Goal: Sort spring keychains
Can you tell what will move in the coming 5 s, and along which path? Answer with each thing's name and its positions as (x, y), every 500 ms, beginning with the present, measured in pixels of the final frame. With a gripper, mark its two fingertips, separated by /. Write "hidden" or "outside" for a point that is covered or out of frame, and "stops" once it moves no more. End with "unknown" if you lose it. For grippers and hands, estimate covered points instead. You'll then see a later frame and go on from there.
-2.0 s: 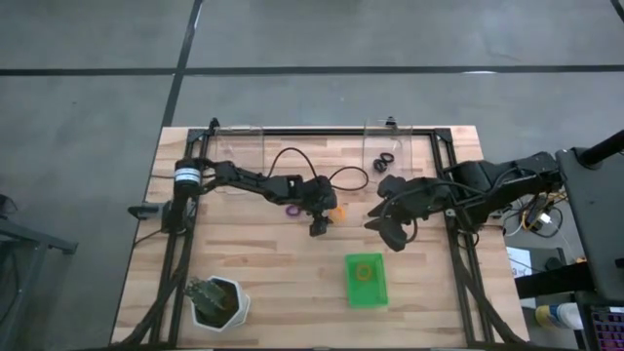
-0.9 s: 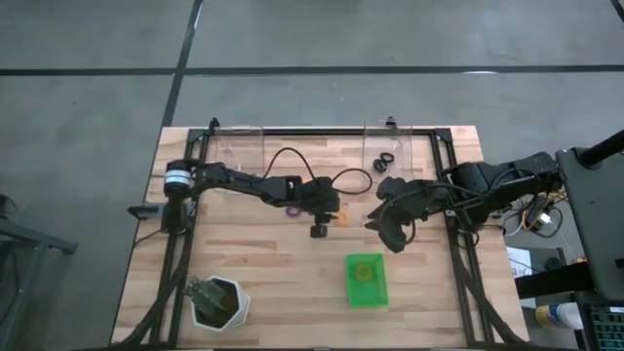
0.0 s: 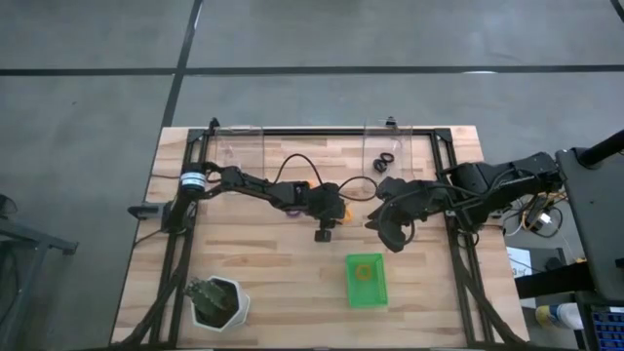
orange spring keychain ring: (345, 214) (346, 213) (336, 214) (333, 209) (330, 205) (329, 205) (340, 221) (358, 247) (360, 264) (362, 281) (364, 292)
robot's left gripper: (343, 217)/(342, 223) (341, 217)/(341, 223) (332, 221)/(332, 221) (333, 213)/(333, 213) (324, 202)/(324, 202) (323, 203)/(323, 203) (320, 200)/(320, 207) (319, 184)/(321, 197) (318, 179)/(320, 192) (316, 178)/(318, 190) (311, 176)/(314, 188)
robot's right gripper: (366, 226)/(368, 219) (365, 225)/(367, 219) (364, 225)/(366, 219) (360, 223)/(361, 216) (344, 209)/(348, 194) (329, 214)/(331, 204) (338, 222)/(338, 221) (376, 261)/(376, 260) (375, 278)/(375, 277) (373, 290)/(374, 286) (370, 274)/(371, 264)

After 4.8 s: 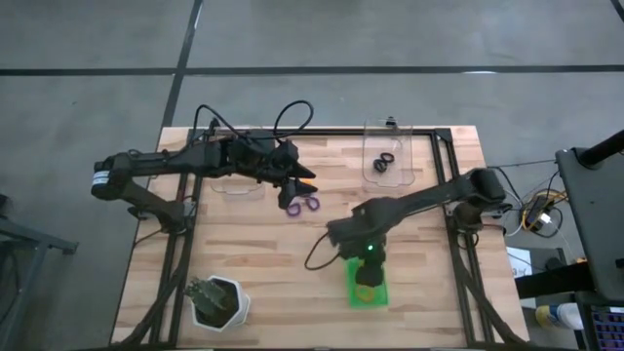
purple spring keychain ring: (293, 210) (293, 210) (293, 210) (294, 209) (295, 206) (296, 202) hidden hidden (244, 184) stops
robot's left gripper: (315, 175)/(317, 187) (302, 189)/(306, 201) (294, 199)/(298, 210) (290, 205)/(294, 217) (292, 213)/(292, 214) (291, 192)/(291, 192) (250, 158)/(250, 158) (242, 175)/(242, 175) (241, 173)/(246, 175) (265, 149)/(273, 154) (290, 161)/(296, 167)
robot's right gripper: (372, 287)/(373, 278) (362, 250)/(365, 240) (351, 229)/(354, 219) (349, 229)/(352, 219) stops

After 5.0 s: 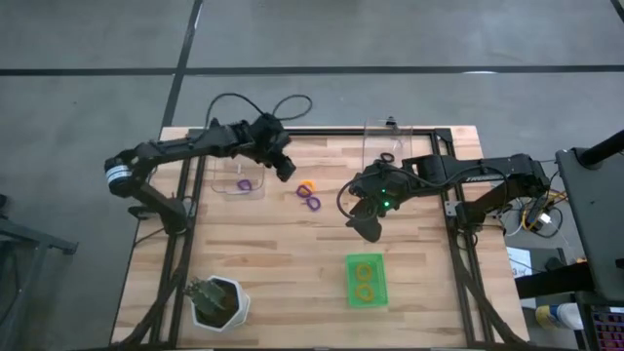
purple spring keychain ring: (303, 191) (303, 191) (304, 190) (306, 189) (309, 188) (309, 188) (308, 188) (301, 176) (284, 153) hidden (255, 180)
robot's left gripper: (290, 161)/(296, 167) (295, 182)/(300, 188) (296, 187)/(300, 192) (301, 182)/(301, 182) (303, 189)/(305, 190) (299, 190)/(303, 198) (298, 192)/(301, 198) (304, 179)/(304, 179) (270, 149)/(270, 149) (243, 159)/(243, 159) (240, 180)/(240, 180)

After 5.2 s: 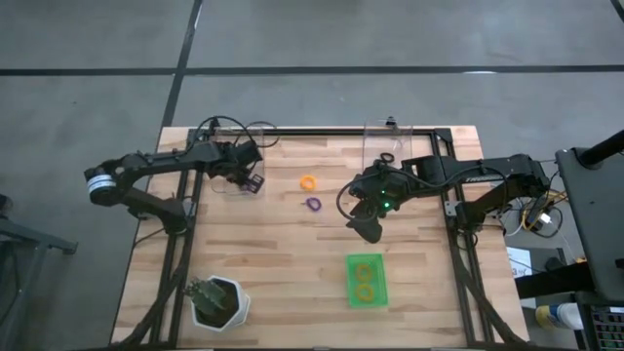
purple spring keychain ring: (313, 204) (313, 204) (313, 204) (313, 204) (313, 204) (313, 204) (302, 187) (277, 152) (257, 152) (254, 173) (256, 176)
robot's left gripper: (243, 174)/(244, 174) (267, 141)/(273, 145) (300, 155)/(302, 161) (306, 185)/(308, 192) (315, 206)/(315, 212) (316, 207)/(316, 213) (316, 191)/(317, 191) (283, 145)/(283, 145) (254, 154)/(254, 154) (249, 168)/(250, 168) (258, 148)/(264, 150)

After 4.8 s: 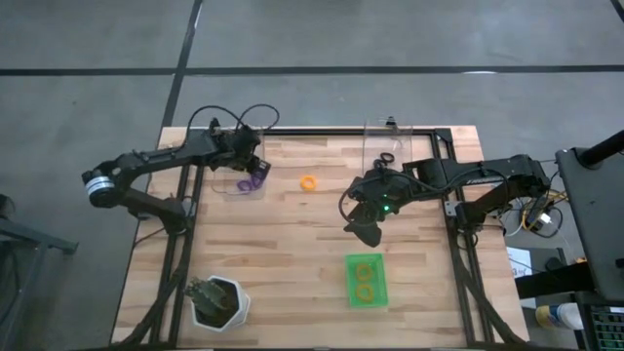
robot's left gripper: (252, 159)/(257, 161) (277, 134)/(282, 137) (302, 165)/(304, 170) (308, 180)/(310, 185) (308, 187)/(309, 192) (309, 187)/(309, 187) (315, 185)/(315, 187) (314, 184)/(316, 190) (312, 186)/(312, 187) (317, 185)/(317, 185) (312, 190)/(312, 190)
robot's right gripper: (345, 230)/(348, 219) (345, 229)/(347, 219) (343, 227)/(346, 217) (343, 228)/(346, 219) (343, 228)/(346, 219) (343, 228)/(346, 219) (343, 229)/(346, 219) (343, 229)/(346, 219) (343, 229)/(346, 219) (340, 226)/(342, 215) (332, 210)/(332, 196)

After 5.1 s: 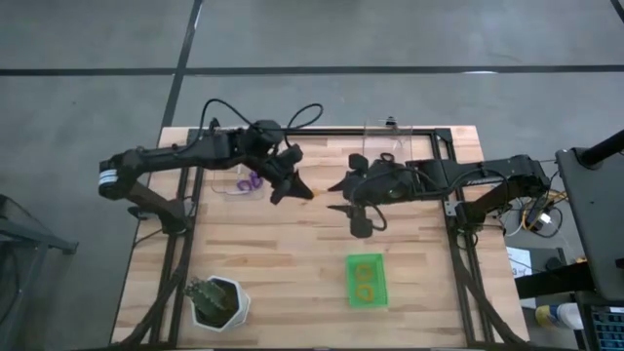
orange spring keychain ring: (315, 193) (320, 196) (322, 199) (336, 221) (358, 251) (370, 268) stops
robot's left gripper: (313, 195)/(313, 195) (320, 199)/(320, 199) (320, 198)/(320, 198) (324, 177)/(325, 184) (321, 159)/(325, 166) (321, 157)/(324, 164) (321, 157)/(324, 164) (315, 172)/(315, 174) (298, 168)/(298, 168) (264, 176)/(264, 176) (248, 181)/(248, 181)
robot's right gripper: (329, 207)/(329, 192) (322, 207)/(323, 193) (322, 200)/(322, 199) (334, 219)/(334, 218) (367, 251)/(367, 250) (375, 270)/(376, 270) (373, 276)/(376, 269) (359, 261)/(359, 260) (343, 205)/(343, 205) (386, 149)/(386, 149) (398, 176)/(398, 176)

